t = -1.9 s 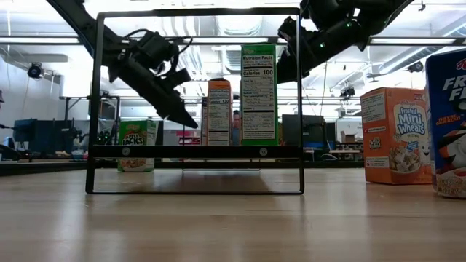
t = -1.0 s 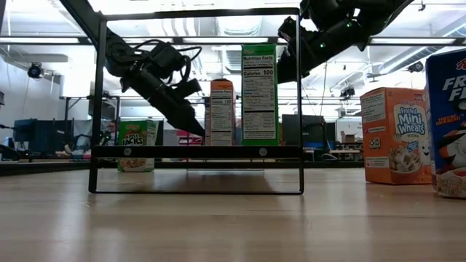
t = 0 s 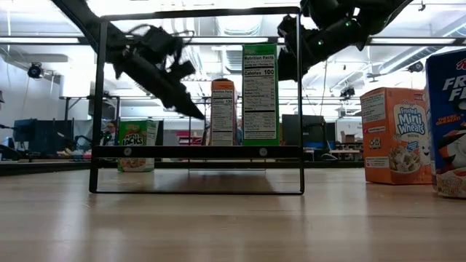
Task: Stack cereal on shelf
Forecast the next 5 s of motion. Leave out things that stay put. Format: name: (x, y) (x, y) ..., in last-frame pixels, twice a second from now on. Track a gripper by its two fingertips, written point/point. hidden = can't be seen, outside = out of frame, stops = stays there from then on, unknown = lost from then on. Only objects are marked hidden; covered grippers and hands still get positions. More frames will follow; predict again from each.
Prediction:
robot's left gripper: (203, 118)/(203, 118) (185, 78)/(185, 78) (174, 65)/(174, 65) (171, 68)/(171, 68) stops
robot's right gripper: (258, 78)/(258, 79) (245, 54)/(245, 54) (219, 56)/(220, 56) (207, 85)/(207, 85) (212, 95)/(212, 95) (214, 101)/(214, 101) (218, 102)/(219, 102) (221, 103)/(221, 103) (223, 103)/(223, 103) (223, 100)/(223, 100) (219, 85)/(220, 85)

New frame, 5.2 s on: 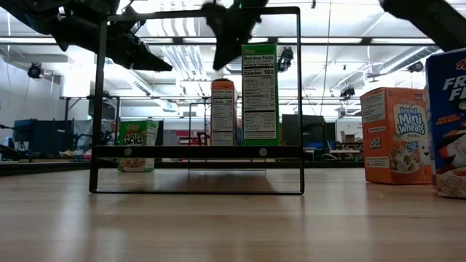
robot's right gripper: (215, 69)/(215, 69) (234, 55)/(234, 56) (272, 67)/(272, 67) (335, 58)/(335, 59) (378, 56)/(371, 69) (405, 72)/(385, 85) (405, 90)/(385, 98) (401, 102)/(382, 109) (385, 93)/(373, 99) (390, 104)/(375, 110) (384, 106)/(375, 110)

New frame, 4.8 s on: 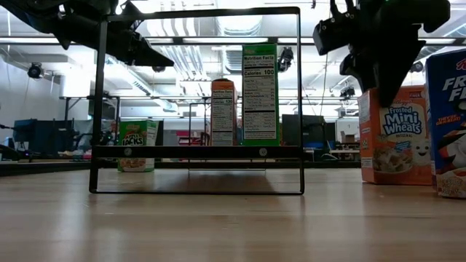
orange Mini Wheats box: (396, 135) (389, 114) (342, 56) (274, 10) (212, 19) (187, 65) (185, 95) (181, 106) stops
robot's left gripper: (172, 65)/(172, 65) (173, 65)/(173, 65) (173, 64)/(173, 64) (173, 64)/(173, 64) (167, 52)/(167, 52) (158, 45)/(158, 45) (157, 46)/(157, 46) (157, 46)/(157, 46) (157, 46)/(157, 46) (156, 37)/(156, 37) (151, 21)/(151, 21)
robot's right gripper: (387, 106)/(375, 111) (381, 89)/(373, 94) (321, 32)/(323, 36) outside outside/(222, 6) (190, 34)/(195, 42) (189, 68)/(192, 72) (186, 65)/(192, 73) (197, 39)/(200, 48) (227, 51)/(227, 52) (245, 43)/(245, 43)

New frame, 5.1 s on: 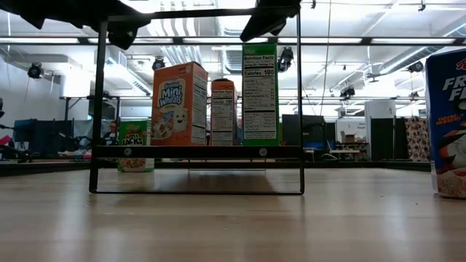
robot's left gripper: (150, 21)/(150, 21) (144, 24)/(144, 24) (136, 63)/(136, 63) (151, 78)/(151, 78) (160, 92)/(160, 92) (160, 91)/(160, 91) (158, 42)/(158, 42) (179, 60)/(179, 60) (189, 69)/(189, 69) (190, 75)/(190, 75) (192, 76)/(192, 76)
robot's right gripper: (244, 39)/(244, 39) (222, 39)/(222, 39) (218, 27)/(218, 27) (219, 31)/(219, 31) (219, 32)/(219, 32) (222, 36)/(222, 36) (225, 41)/(225, 41) stops

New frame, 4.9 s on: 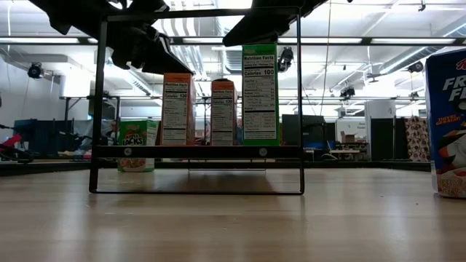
robot's left gripper: (191, 77)/(191, 77) (194, 79)/(194, 79) (196, 82)/(196, 82) (197, 83)/(197, 83) (193, 77)/(193, 77) (181, 46)/(181, 46) (173, 31)/(173, 31) stops
robot's right gripper: (226, 41)/(226, 41) (226, 41)/(226, 41) (225, 41)/(225, 41) (225, 41)/(225, 41) (225, 40)/(225, 40) (247, 29)/(247, 29) outside outside/(453, 2) (464, 15)/outside outside outside

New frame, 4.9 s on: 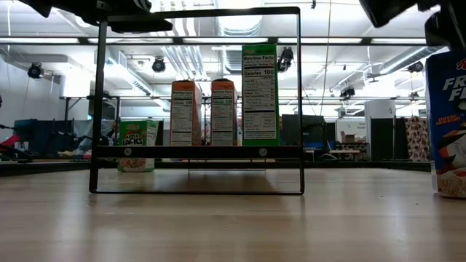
blue Frosted Flakes box: (460, 124) (461, 124) (462, 106) (379, 51) (294, 7) (245, 13) (225, 39) (208, 58) (203, 80) (203, 90) (211, 96)
robot's left gripper: (171, 28)/(171, 28) (171, 28)/(171, 28) (171, 27)/(171, 27) (170, 25)/(170, 25) (172, 31)/(172, 31) (172, 50)/(172, 50) (169, 62)/(169, 62) (166, 66)/(166, 66) (166, 66)/(166, 66) (171, 77)/(171, 77) (179, 94)/(179, 94)
robot's right gripper: outside outside outside outside/(421, 8) outside outside (231, 24)/(236, 29) (214, 41)/(220, 47) (208, 65)/(213, 69) (206, 75)/(211, 79) (206, 76)/(212, 80)

